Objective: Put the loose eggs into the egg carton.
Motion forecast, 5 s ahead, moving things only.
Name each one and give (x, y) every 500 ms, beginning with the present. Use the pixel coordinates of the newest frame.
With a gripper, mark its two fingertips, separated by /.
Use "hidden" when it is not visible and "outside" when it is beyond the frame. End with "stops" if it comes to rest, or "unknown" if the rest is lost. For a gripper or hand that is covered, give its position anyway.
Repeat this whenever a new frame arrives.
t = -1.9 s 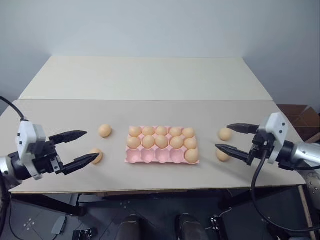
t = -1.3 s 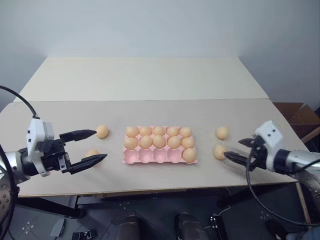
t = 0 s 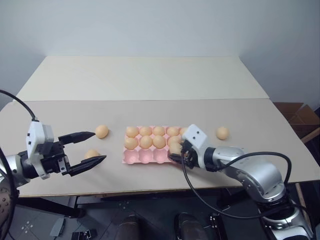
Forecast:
light brown egg: (176, 149) (176, 154) stops
light brown egg: (222, 133) (223, 133) (222, 133) (221, 130) (222, 127) (173, 143) (160, 152) (160, 156) stops
left gripper: (95, 134)/(106, 156) (91, 135)/(102, 157) (88, 135)/(100, 155) (94, 131)/(105, 152) (97, 130)/(108, 151) (96, 132)/(106, 154) (96, 130)/(106, 152) (91, 130)/(102, 152) (79, 136)/(93, 155) (82, 149)/(97, 163) (94, 151)/(105, 157)
right gripper: (179, 143)/(169, 155) (212, 132)/(201, 149) (227, 130)/(216, 148) (224, 122)/(212, 135) (218, 119)/(209, 127) (174, 139)/(162, 151) (163, 146)/(152, 154) (203, 116)/(189, 132) (225, 128)/(215, 147) (220, 128)/(210, 149) (219, 126)/(209, 147)

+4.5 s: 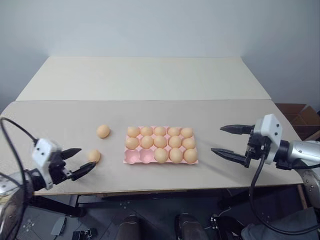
light brown egg: (94, 157) (93, 158) (107, 139) (127, 142) (137, 148) (147, 154) stops
light brown egg: (103, 131) (102, 131) (105, 131) (105, 131) (104, 131) (104, 130) (105, 129) (106, 127) (107, 125) (120, 136) (129, 150)
left gripper: (82, 149)/(97, 163) (94, 151)/(105, 157) (110, 131)/(121, 140) (109, 132)/(120, 144) (94, 136)/(105, 151) (78, 140)/(90, 158) (86, 135)/(98, 149) (98, 127)/(108, 137) (110, 119)/(118, 124) (108, 116)/(119, 128) (99, 114)/(112, 132)
right gripper: (220, 128)/(210, 149) (219, 126)/(209, 147) (219, 120)/(207, 140) (217, 122)/(206, 144) (215, 125)/(205, 148) (214, 128)/(205, 151) (214, 127)/(205, 150) (215, 125)/(204, 147) (215, 122)/(204, 143) (215, 124)/(204, 145) (215, 125)/(203, 146)

